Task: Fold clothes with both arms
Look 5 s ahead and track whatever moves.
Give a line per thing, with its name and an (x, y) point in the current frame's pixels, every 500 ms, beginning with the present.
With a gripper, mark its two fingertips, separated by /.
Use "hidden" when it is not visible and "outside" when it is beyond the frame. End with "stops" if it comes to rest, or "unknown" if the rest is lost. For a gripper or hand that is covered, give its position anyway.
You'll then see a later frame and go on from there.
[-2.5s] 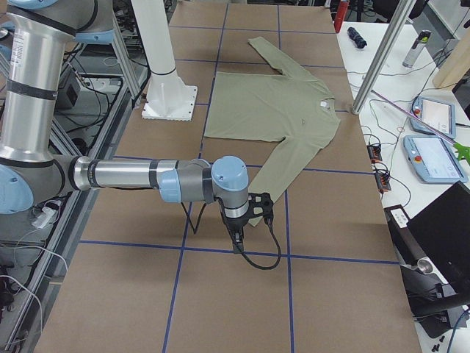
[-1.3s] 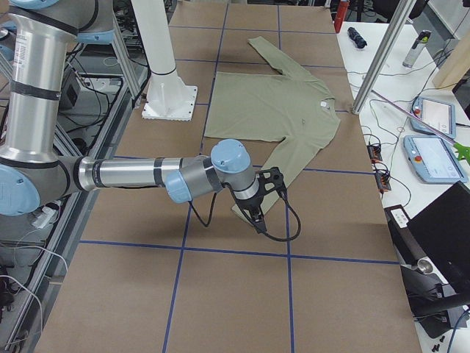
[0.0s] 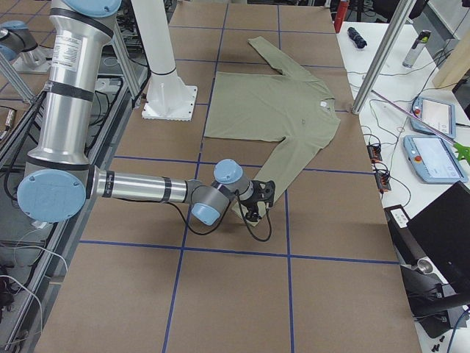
olive green long-sleeve shirt: (275, 115) (275, 115) (275, 115) (275, 115) (275, 115) (275, 115) (275, 114) (275, 111) (275, 108) (274, 106) (273, 105)
robot's right gripper: (263, 199)/(261, 217) (259, 211)/(256, 226) (257, 212)/(255, 226) (256, 214)/(255, 227) (256, 217)/(254, 227) (256, 220)/(255, 223) (262, 204)/(262, 204) (275, 154)/(275, 155) (292, 103)/(292, 103) (305, 70)/(305, 71) (299, 64)/(299, 64)

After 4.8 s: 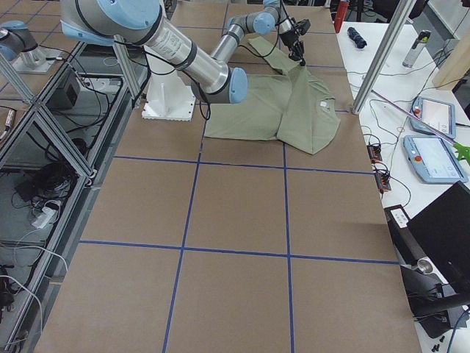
robot's left gripper: outside outside outside outside outside/(276, 3) (272, 22)/(264, 27) (260, 33)/(252, 39) (255, 36)/(247, 42) stops
robot's right gripper: (304, 66)/(304, 66) (294, 60)/(294, 61) (295, 56)/(295, 57) (302, 51)/(299, 60) (312, 63)/(310, 74) (318, 96)/(321, 110) (308, 127)/(312, 145) (302, 132)/(306, 151) stops

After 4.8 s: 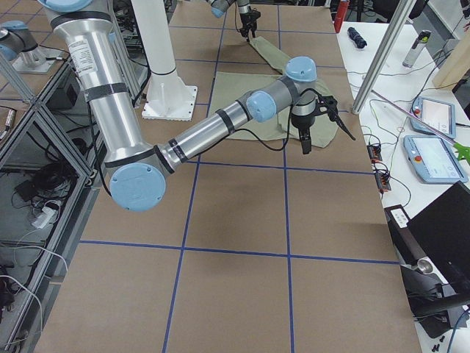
robot's left gripper: (253, 38)/(248, 43) (252, 41)/(250, 42) (254, 43)/(254, 43) (280, 47)/(280, 48) (303, 51)/(302, 51) (309, 76)/(309, 76) (290, 102)/(290, 102) (280, 111)/(279, 112) (289, 102)/(281, 107) (301, 70)/(291, 76) (305, 40)/(294, 46)
robot's right gripper: (302, 134)/(306, 153) (302, 134)/(306, 153) (301, 135)/(305, 154) (297, 141)/(301, 160) (297, 143)/(300, 162) (297, 144)/(300, 163) (297, 144)/(300, 163) (297, 144)/(300, 163) (298, 137)/(302, 156) (295, 110)/(303, 125) (289, 101)/(296, 111)

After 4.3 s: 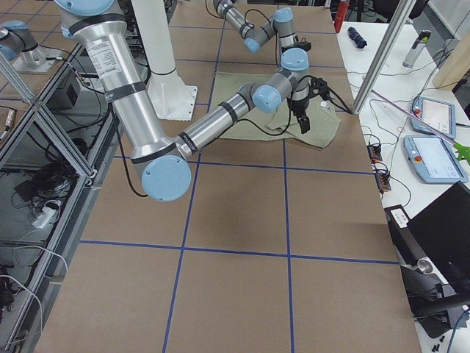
robot's left gripper: (299, 82)/(289, 88) (304, 48)/(294, 54) (304, 32)/(293, 38) stops
robot's right gripper: (297, 119)/(304, 136) (290, 102)/(298, 114) (283, 103)/(289, 111) (278, 107)/(283, 113) (277, 109)/(282, 114) (277, 112)/(281, 116) (278, 114)/(280, 116) (278, 115)/(279, 115) (285, 117)/(285, 118) (293, 126)/(293, 127) (295, 130)/(295, 131)

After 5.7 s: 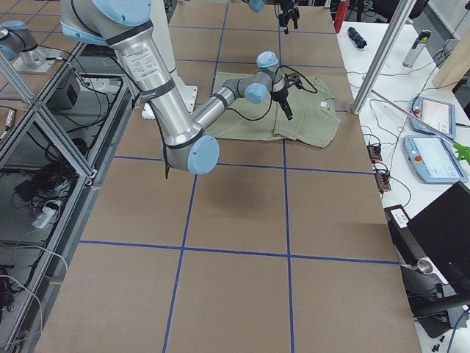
robot's left gripper: (298, 30)/(288, 35) (272, 32)/(266, 36) (258, 38)/(256, 40) (248, 50)/(247, 53) (234, 61)/(232, 64) (221, 67)/(221, 71) (218, 69)/(218, 73) (218, 71)/(218, 75) stops
robot's right gripper: (286, 109)/(293, 120) (270, 100)/(272, 115) (259, 97)/(256, 113) (251, 109)/(244, 125) (240, 110)/(232, 125) (226, 114)/(218, 127) (221, 114)/(213, 127) (222, 114)/(213, 128) (222, 114)/(213, 128) (221, 115)/(213, 128) (215, 119)/(207, 130)

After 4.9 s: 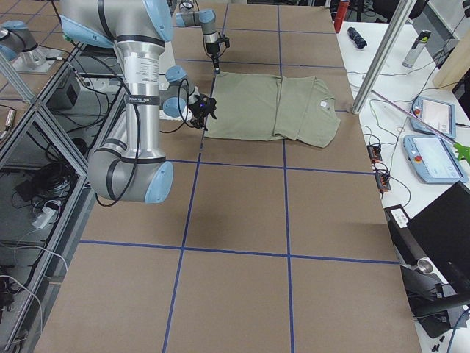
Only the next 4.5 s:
olive green long-sleeve shirt: (272, 109) (272, 109) (272, 108) (272, 108) (272, 108) (272, 108) (272, 108) (265, 105) (254, 102) (243, 99)
robot's left gripper: (218, 74)/(218, 75) (218, 72)/(218, 72) (217, 72)/(217, 72) (217, 72)/(217, 72) (216, 71)/(216, 71) (214, 72)/(214, 72) (213, 72)/(213, 72) (213, 71)/(213, 72) (208, 60)/(208, 60) (192, 31)/(192, 31)
robot's right gripper: (216, 118)/(208, 130) (209, 121)/(200, 131) (205, 126)/(197, 136) (209, 126)/(202, 135) (210, 129)/(204, 137) (211, 129)/(205, 138) (212, 130)/(208, 136) (211, 134)/(210, 135) (205, 121)/(205, 121) (191, 97)/(191, 97)

